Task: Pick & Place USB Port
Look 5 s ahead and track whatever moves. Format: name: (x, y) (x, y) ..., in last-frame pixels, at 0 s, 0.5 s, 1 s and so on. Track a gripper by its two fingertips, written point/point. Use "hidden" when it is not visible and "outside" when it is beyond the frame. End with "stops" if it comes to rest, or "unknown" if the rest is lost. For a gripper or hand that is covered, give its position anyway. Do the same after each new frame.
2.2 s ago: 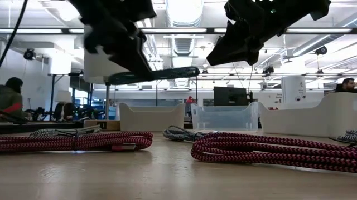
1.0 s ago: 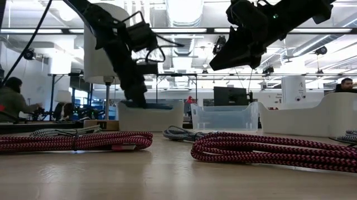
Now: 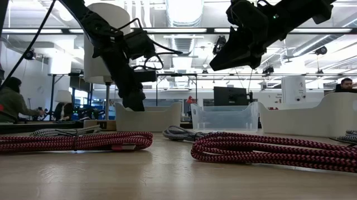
red braided cable: (73, 142) (73, 142) (73, 142) (73, 142) (73, 142) (73, 142) (73, 142) (78, 141) (97, 125) (122, 99) (143, 75)
robot's left gripper: (143, 114)/(144, 116) (155, 101)/(157, 103) (163, 81)/(164, 83) (154, 49)/(154, 48) (142, 43)/(140, 40) (120, 64)/(112, 58) (83, 135)/(71, 133) (84, 155)/(67, 156) (106, 123)/(104, 123) (136, 88)/(135, 88) (149, 72)/(148, 72)
robot's right gripper: (211, 66)/(213, 69) (211, 66)/(213, 69) (214, 72)/(216, 75) (212, 61)/(214, 65) (198, 71)/(201, 75) (188, 70)/(190, 74) (187, 70)/(190, 73) (187, 70)/(189, 72) (187, 69)/(189, 72) (182, 58)/(184, 63) (180, 52)/(181, 57)

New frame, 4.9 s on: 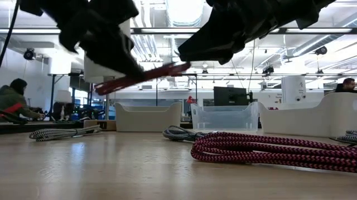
red braided cable: (142, 78) (148, 62) (148, 64) (156, 73) (165, 83) (202, 69) (229, 82) (228, 99) (220, 113) (216, 117) (222, 126)
robot's left gripper: (145, 78)/(145, 78) (155, 61)/(155, 61) (154, 65)/(154, 64) (154, 65)/(154, 65) (157, 59)/(158, 60) (160, 52)/(161, 54) (160, 53)/(161, 55) stops
robot's right gripper: (180, 52)/(181, 58) (180, 52)/(181, 58) (179, 51)/(179, 54) (179, 53)/(179, 53) (187, 68)/(187, 69) (215, 59)/(216, 59) (243, 68)/(244, 68) (235, 82)/(236, 82) (230, 104)/(230, 104) (224, 105)/(225, 104) (220, 96)/(223, 94)

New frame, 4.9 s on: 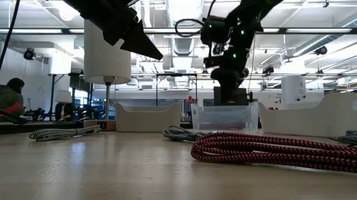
red braided cable: (282, 152) (282, 152) (282, 152) (280, 153) (280, 141) (285, 103) (281, 66) (226, 67) (224, 91) (224, 105) (225, 119)
robot's left gripper: (159, 55)/(161, 57) (159, 55)/(161, 57) (160, 55)/(161, 57) (159, 56)/(162, 56) (158, 60)/(160, 60) (158, 60)/(160, 60) (157, 59)/(159, 60) (159, 55)/(162, 55) (156, 58)/(158, 59) (154, 61)/(155, 62) (154, 61)/(155, 62)
robot's right gripper: (222, 102)/(225, 100) (217, 72)/(218, 75) (277, 52)/(273, 66) (308, 113)/(301, 122) (294, 156)/(288, 157) (306, 140)/(306, 140) (274, 64)/(274, 64) (226, 66)/(226, 66) (224, 89)/(224, 89) (226, 110)/(226, 110) (222, 112)/(222, 112)

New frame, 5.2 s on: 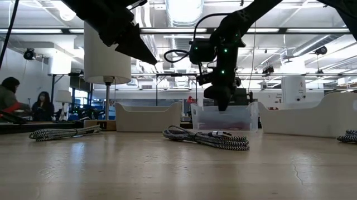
robot's right gripper: (221, 113)/(222, 112) (221, 106)/(222, 104) (234, 88)/(236, 86) (277, 65)/(280, 66) outside outside outside outside outside outside (239, 54)/(239, 54)

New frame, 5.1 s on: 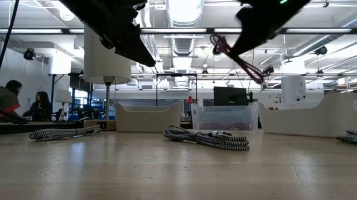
red braided cable: (237, 58) (230, 79) (224, 101) (222, 113) (220, 122) stops
robot's left gripper: (151, 64)/(154, 64) (151, 64)/(154, 64) (151, 64)/(154, 64) (151, 64)/(154, 64) (151, 64)/(154, 64) (151, 64)/(154, 64) (151, 64)/(154, 64) (151, 64)/(154, 64) (151, 64)/(154, 64) (151, 64)/(154, 64) (149, 77)/(150, 77)
robot's right gripper: (231, 56)/(231, 56) (226, 77)/(226, 77) (219, 101)/(220, 101) (218, 116)/(220, 115) (207, 102)/(211, 101) (201, 78)/(205, 79) (219, 73)/(223, 76) (268, 64)/(275, 71) (352, 95)/outside outside outside

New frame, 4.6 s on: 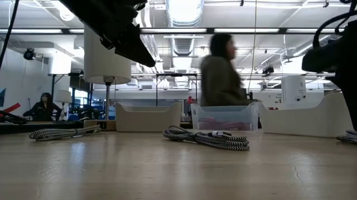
black-and-white braided cable: (351, 137) (351, 137) (335, 112) (315, 81) (297, 58) (300, 65) (308, 74) hidden hidden hidden hidden
robot's left gripper: (151, 64)/(154, 64) (148, 81)/(148, 81) (150, 80)/(149, 79) (152, 77)/(152, 77) (153, 77)/(152, 76) (153, 77)/(152, 76) (153, 77)/(152, 76) (157, 72)/(157, 71) stops
robot's right gripper: outside outside (349, 135)/(350, 135) (288, 78)/(288, 78) (272, 57)/(272, 57) (274, 66)/(274, 66) (295, 79)/(295, 79) (296, 106)/(296, 106) (300, 122)/(300, 122) (295, 121)/(298, 120) (263, 87)/(268, 89)

